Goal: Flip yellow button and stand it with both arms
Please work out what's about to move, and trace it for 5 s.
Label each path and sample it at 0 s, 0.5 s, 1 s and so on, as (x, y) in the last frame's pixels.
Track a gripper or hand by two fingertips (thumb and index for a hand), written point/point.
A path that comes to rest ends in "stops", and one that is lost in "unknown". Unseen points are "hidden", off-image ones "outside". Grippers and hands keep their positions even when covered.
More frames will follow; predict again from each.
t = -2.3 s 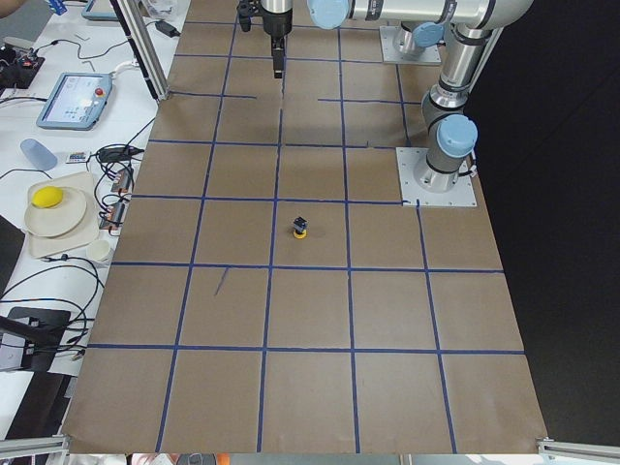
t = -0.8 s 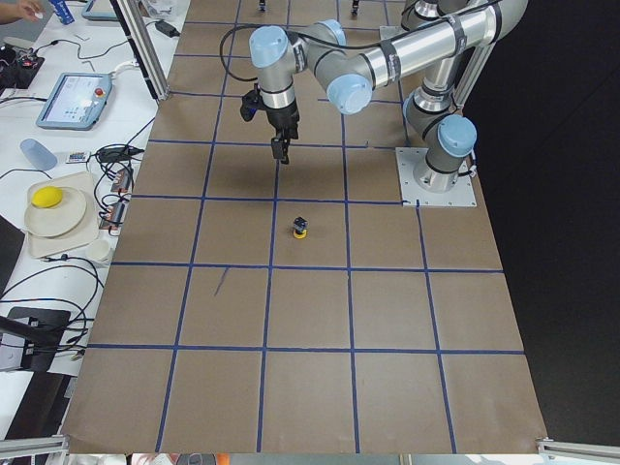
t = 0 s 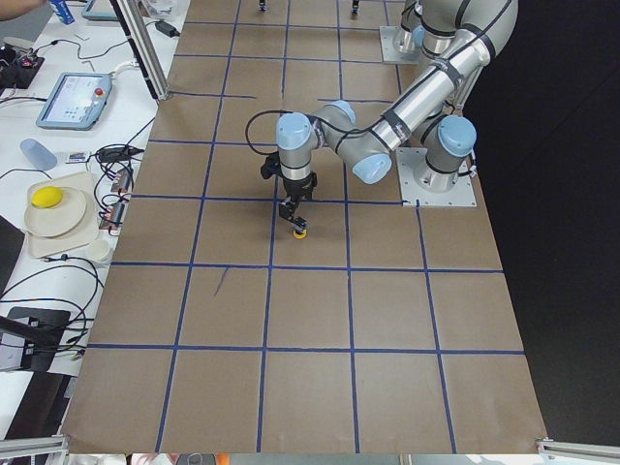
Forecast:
yellow push button with black body: (300, 228) (300, 228) (300, 227) (299, 214) (297, 201) hidden hidden hidden hidden hidden (289, 12)
robot's left gripper: (292, 220)/(308, 200) (293, 230)/(311, 212) (289, 232)/(306, 217) (295, 228)/(302, 222) (293, 211)/(300, 204) (293, 174)/(298, 166) (292, 144)/(295, 135) (290, 124)/(292, 115) (286, 89)/(287, 79) (286, 48)/(286, 37) (290, 22)/(289, 11)

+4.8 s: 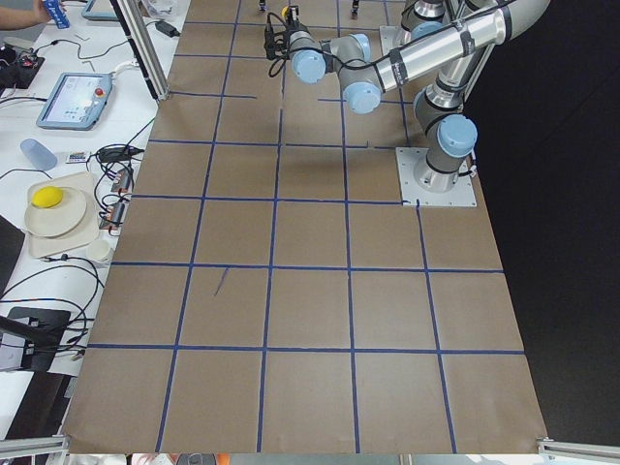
robot's left gripper: (289, 26)/(289, 15) (290, 21)/(289, 10) (290, 20)/(289, 10) (290, 19)/(289, 8) (289, 18)/(289, 7) (289, 17)/(289, 7) (289, 17)/(289, 7) (289, 17)/(289, 7) (290, 22)/(288, 3) (291, 30)/outside (291, 51)/(288, 21)
robot's right gripper: outside outside outside outside/(292, 1) outside/(282, 5) outside/(287, 10) outside/(289, 11) (283, 0)/(287, 10) outside/(287, 9) (285, 0)/(288, 9) (295, 9)/(296, 12)

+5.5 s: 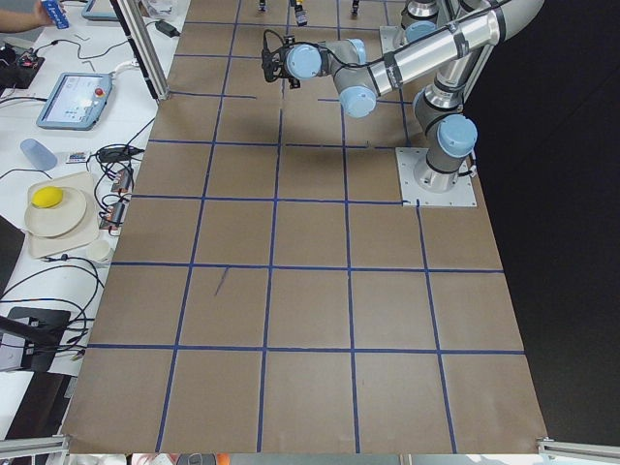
robot's left gripper: (290, 78)/(286, 49) (292, 102)/(288, 75) (294, 118)/(289, 95) (291, 99)/(290, 78) (295, 82)/(296, 62) (299, 80)/(300, 61) (304, 76)/(305, 57) stops
robot's right gripper: (294, 7)/(296, 7) (294, 1)/outside (299, 1)/outside outside outside outside outside outside outside outside outside

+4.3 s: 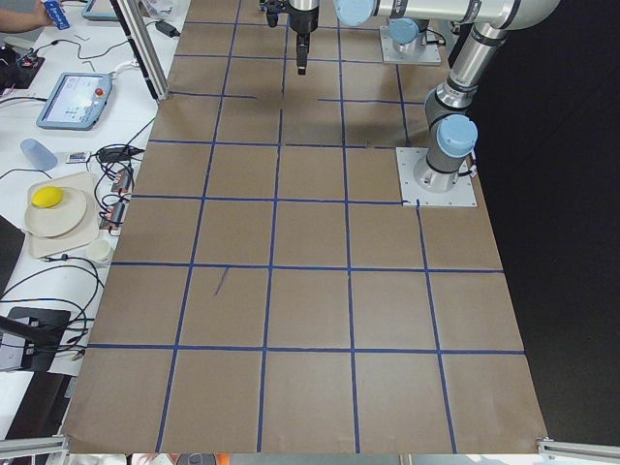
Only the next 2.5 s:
human hand: (48, 13)/(51, 5) (48, 13)/(51, 5) (33, 32)/(43, 21) (24, 42)/(36, 32) (23, 44)/(34, 37) (21, 46)/(31, 41)

